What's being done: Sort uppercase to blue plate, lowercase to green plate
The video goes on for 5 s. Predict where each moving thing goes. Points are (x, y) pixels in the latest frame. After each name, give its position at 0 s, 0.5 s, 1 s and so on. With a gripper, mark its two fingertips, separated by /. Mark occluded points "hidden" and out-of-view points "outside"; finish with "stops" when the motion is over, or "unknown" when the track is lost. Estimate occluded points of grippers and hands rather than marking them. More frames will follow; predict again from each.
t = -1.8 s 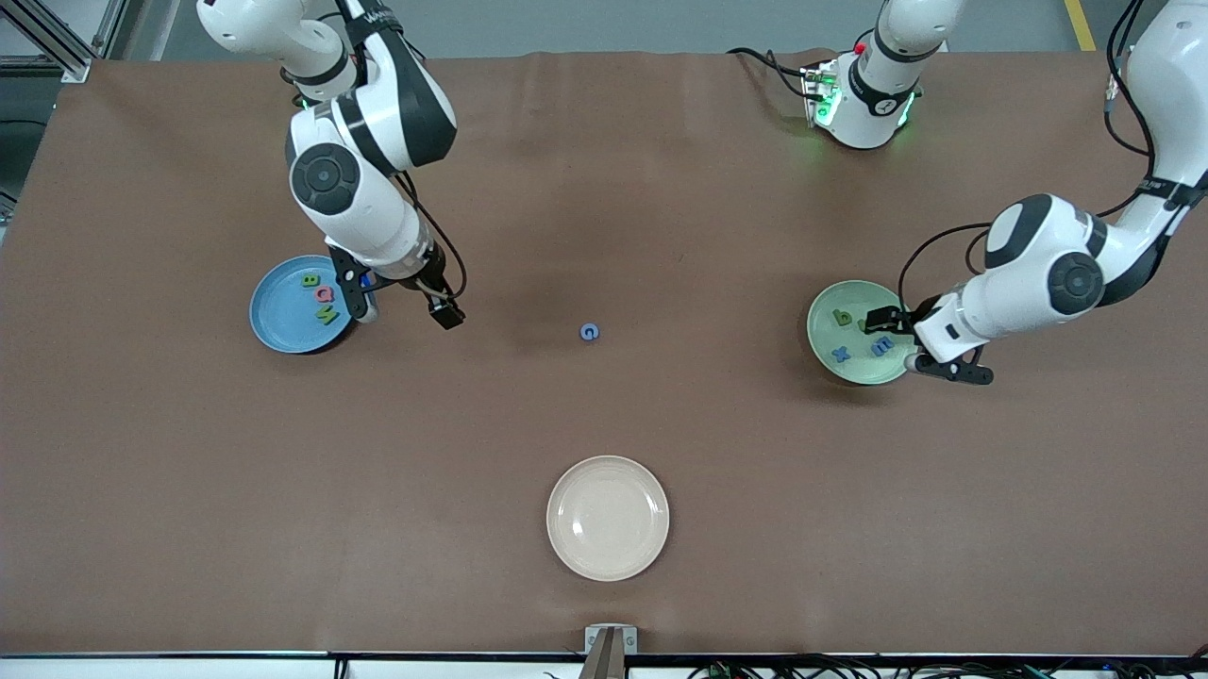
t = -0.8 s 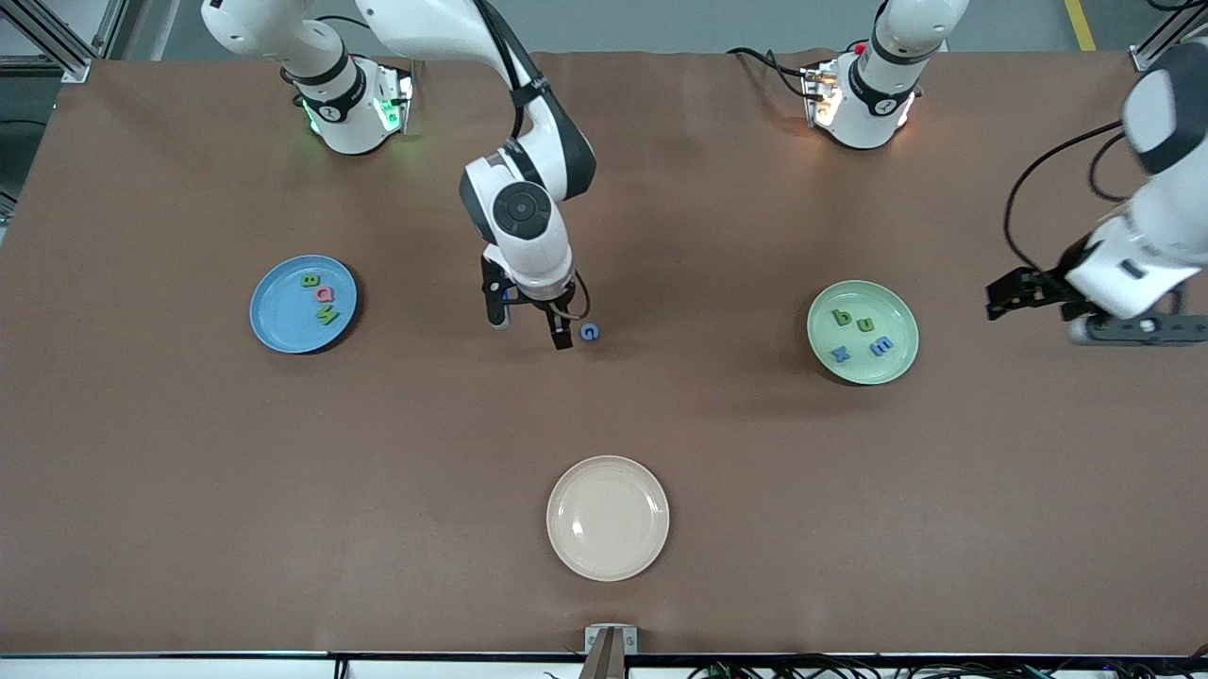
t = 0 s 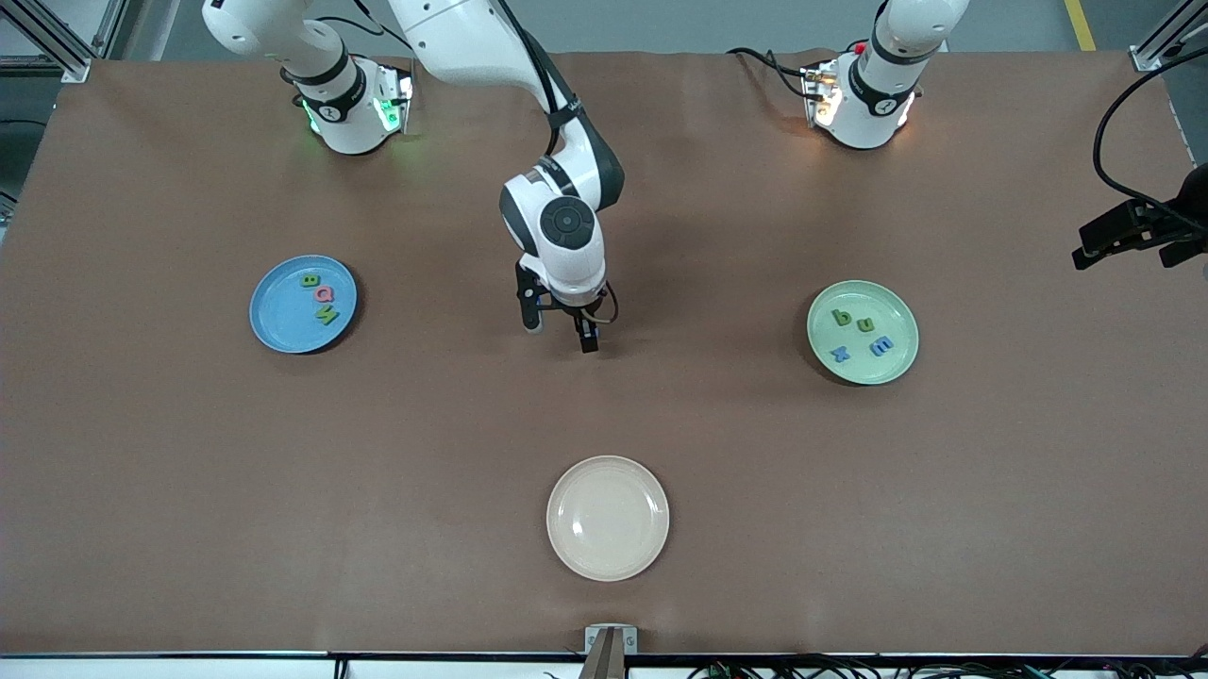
small blue letter G: hidden (589, 332) (589, 332) (589, 332) hidden hidden hidden hidden (283, 317) stops
robot's left gripper: (1078, 263)/(1159, 260) (1064, 255)/(1144, 253) (1048, 262)/(1128, 260) (1064, 250)/(1146, 246) (1074, 248)/(1155, 243) (1072, 241)/(1153, 237) (1075, 238)/(1156, 233) (1077, 225)/(1160, 222) (1068, 235)/(1152, 234) stops
robot's right gripper: (581, 302)/(589, 344) (584, 312)/(590, 345) (583, 315)/(589, 344) (587, 325)/(590, 341) (563, 315)/(568, 331) (464, 287)/(474, 303) (364, 274)/(377, 288) (284, 285)/(299, 297) (246, 287)/(270, 305) (245, 281)/(286, 308) (216, 254)/(272, 278)

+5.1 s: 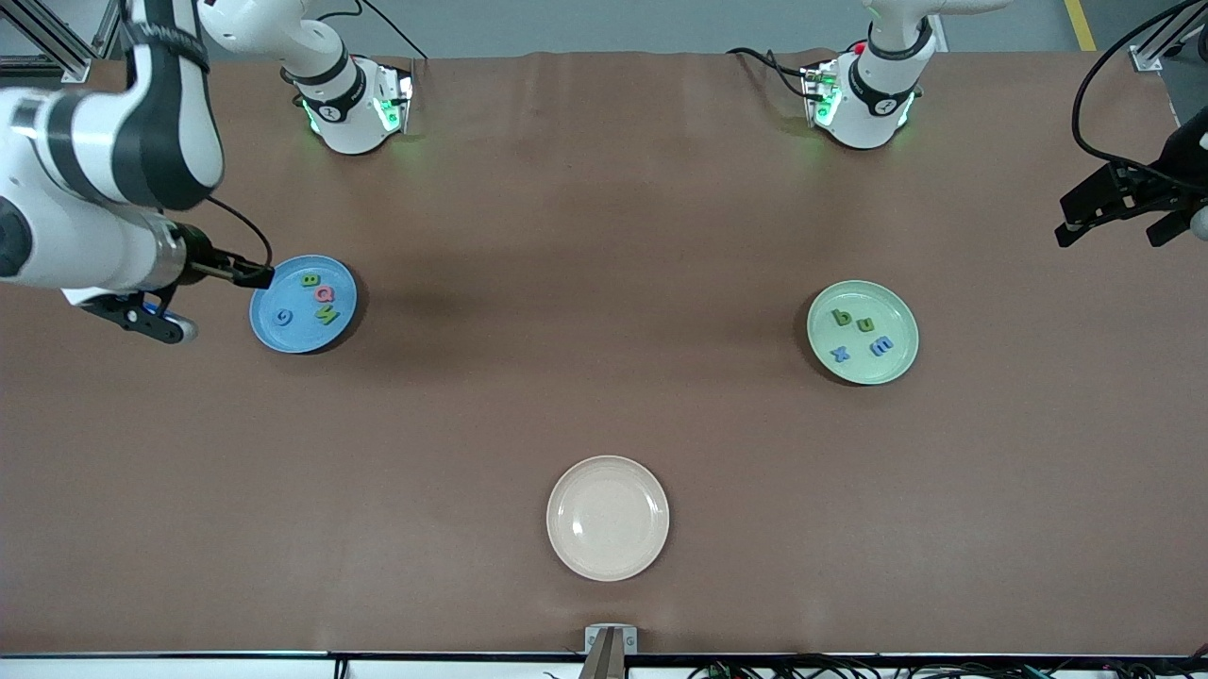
robot's right gripper: (211, 248)/(269, 271) (175, 239)/(245, 252) (152, 247)/(224, 256) (149, 268)/(215, 274) (136, 271)/(205, 275) (134, 271)/(205, 274) (129, 269)/(201, 273) (109, 253)/(183, 257) (85, 214)/(162, 219) (61, 204)/(142, 209) (52, 202)/(134, 206)

